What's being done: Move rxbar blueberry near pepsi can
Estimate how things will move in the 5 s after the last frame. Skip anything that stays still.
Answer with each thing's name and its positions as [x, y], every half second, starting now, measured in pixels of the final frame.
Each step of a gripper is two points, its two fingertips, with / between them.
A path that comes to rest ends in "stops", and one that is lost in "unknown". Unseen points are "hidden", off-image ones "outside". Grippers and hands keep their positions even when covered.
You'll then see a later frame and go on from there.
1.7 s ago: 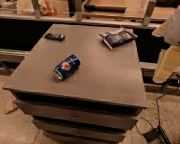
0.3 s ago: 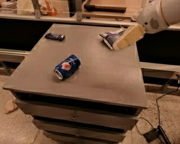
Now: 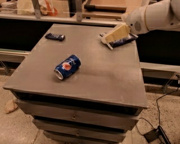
robot gripper with yellow fingers: [103, 41]/[122, 17] [98, 39]/[116, 18] [94, 40]/[112, 19] [90, 43]/[109, 22] [86, 44]/[105, 25] [81, 42]/[98, 24] [75, 41]/[90, 24] [69, 42]/[82, 24] [65, 42]/[78, 25] [62, 42]/[75, 26] [59, 42]/[73, 26]

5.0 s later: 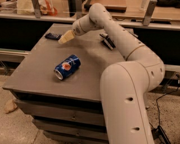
dark blue rxbar blueberry bar: [55, 37] [55, 37] [55, 37] [55, 37] [55, 36] [65, 34] [74, 32] [83, 33] [92, 39] [97, 45] [96, 52]
robot gripper with yellow fingers: [59, 42]/[73, 26] [56, 42]/[70, 26] [56, 41]/[66, 28] [56, 40]/[63, 32] [58, 39]/[60, 35] [67, 37]/[70, 33] [77, 35]/[79, 31] [86, 36]/[89, 32] [95, 43]/[97, 38] [100, 50]/[102, 45] [98, 56]/[100, 52]

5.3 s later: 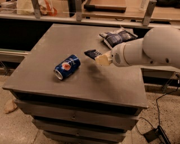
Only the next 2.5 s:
dark blue rxbar blueberry bar: [95, 56] [93, 61] [91, 66] [91, 66] [91, 67] [91, 68]
robot gripper with yellow fingers: [96, 60]/[99, 56] [94, 65]/[96, 60] [91, 69]/[93, 65] [90, 68]/[102, 59] [90, 66]/[110, 53] [90, 64]/[116, 49]

